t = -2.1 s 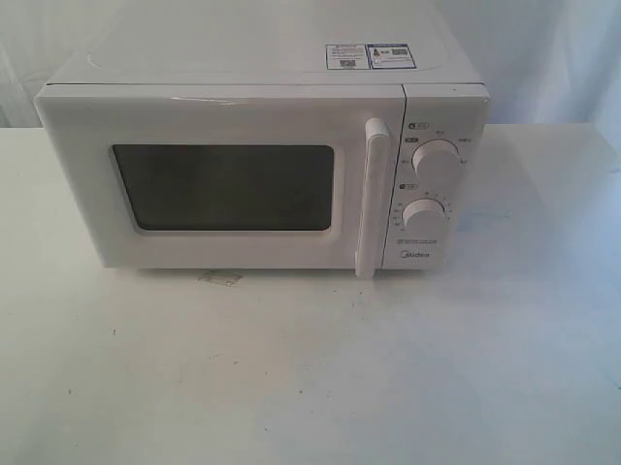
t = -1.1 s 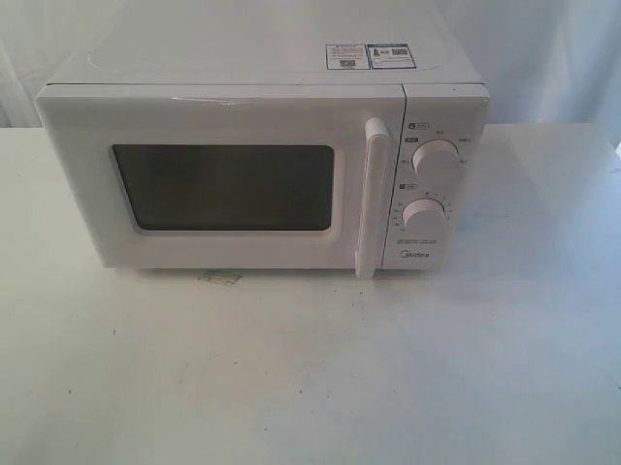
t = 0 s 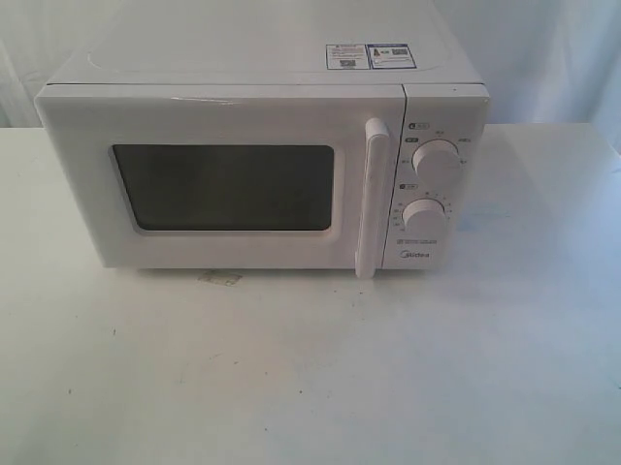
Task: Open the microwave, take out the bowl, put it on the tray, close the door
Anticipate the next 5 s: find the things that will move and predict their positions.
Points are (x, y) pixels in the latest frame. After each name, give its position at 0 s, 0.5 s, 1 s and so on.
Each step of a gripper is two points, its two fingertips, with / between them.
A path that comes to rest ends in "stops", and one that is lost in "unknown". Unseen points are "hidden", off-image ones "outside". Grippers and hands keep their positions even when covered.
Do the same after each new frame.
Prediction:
robot's right gripper: outside outside outside outside (516, 247)/(516, 247) (408, 223)/(408, 223) (393, 188)/(429, 157) (375, 186)/(404, 162) (344, 192)/(368, 167) (337, 199)/(359, 172) (333, 226)/(339, 203)

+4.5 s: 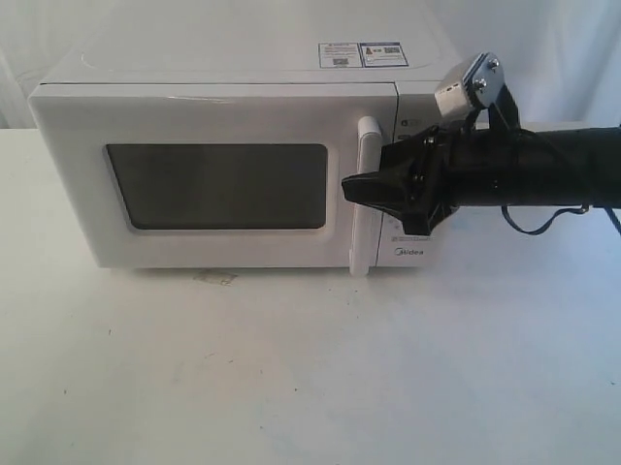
white microwave door: (218, 176) (219, 181) (219, 193) (218, 203) (216, 209) (212, 218) (175, 261) (87, 305) (55, 297) (52, 295) (49, 295)
robot's right gripper: (337, 199)/(359, 172) (333, 226)/(339, 203) (333, 224)/(336, 215) (351, 262)/(366, 231) (408, 269)/(415, 252) (399, 151)/(399, 151) (356, 229)/(356, 229) (269, 252)/(269, 252) (223, 298)/(223, 298) (207, 198)/(207, 198) (254, 298)/(254, 298)

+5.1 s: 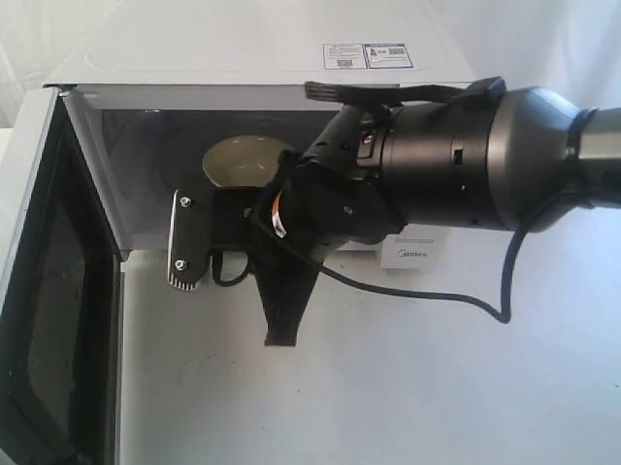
cream bowl: (251, 171) (251, 171) (251, 171) (251, 171) (251, 171) (251, 171) (251, 171) (256, 166) (264, 157) (243, 167) (281, 197)
robot's right gripper: (260, 269)/(260, 269) (233, 257)/(232, 246) (221, 247)/(222, 195) (250, 235)/(251, 187) (241, 218)/(244, 172) (240, 223)/(243, 178) (243, 215)/(246, 171) (235, 219)/(237, 178) (257, 204)/(258, 197) (226, 225)/(227, 221) (231, 229)/(233, 226)

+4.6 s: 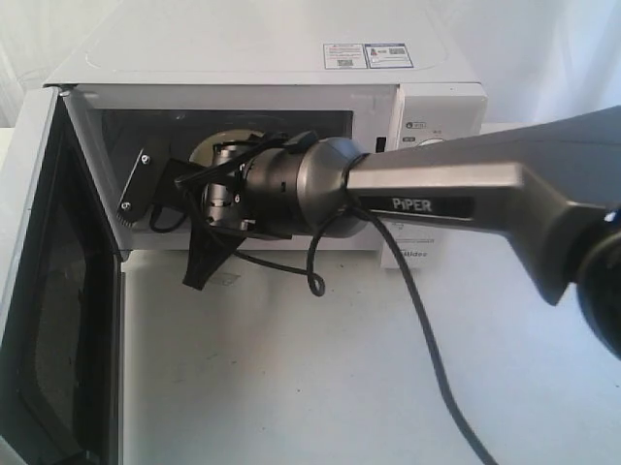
cream bowl: (238, 171) (291, 204) (345, 237) (417, 282) (475, 310) (485, 317) (474, 322) (461, 325) stops
robot's right gripper: (219, 218)/(221, 215) (234, 232)/(237, 229) (271, 244)/(274, 241) (352, 317)/(355, 313) (454, 361)/(457, 358) (407, 322)/(411, 319) (415, 347)/(419, 344) (406, 356)/(427, 339) (401, 300)/(426, 286) (565, 219)/(565, 219) outside

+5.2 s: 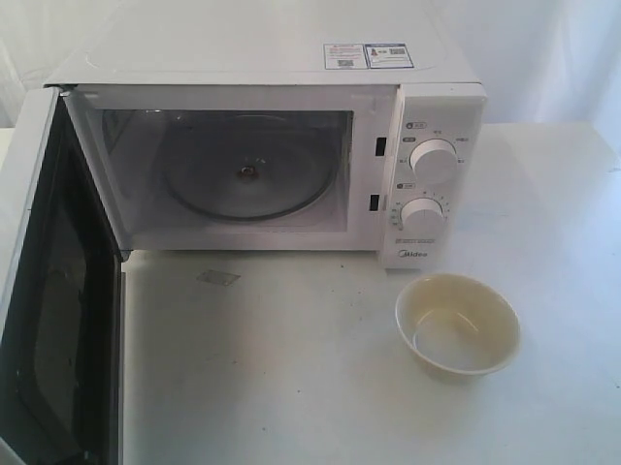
white microwave door: (49, 295) (49, 295) (49, 295) (49, 295) (223, 194) (220, 208) (224, 183) (224, 183) (223, 180) stops
robot's left gripper: outside outside outside outside (30, 98)/(30, 99) (38, 123)/(38, 124) outside outside stops
robot's right gripper: outside outside outside outside (540, 229)/(540, 228) (305, 176)/(305, 176) (307, 163)/(307, 163) (310, 147)/(311, 147) (305, 149)/(305, 149) (327, 147)/(327, 147) (335, 112)/(336, 112)

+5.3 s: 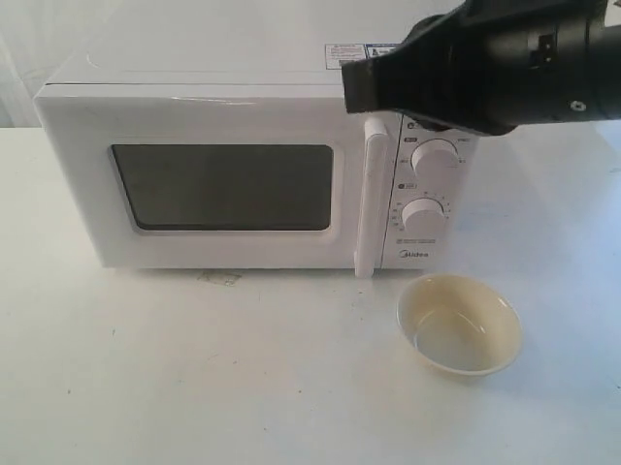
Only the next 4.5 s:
robot's right gripper: (364, 83)/(364, 83) (446, 66)/(446, 66) (610, 150)/(610, 150) outside outside outside outside stops

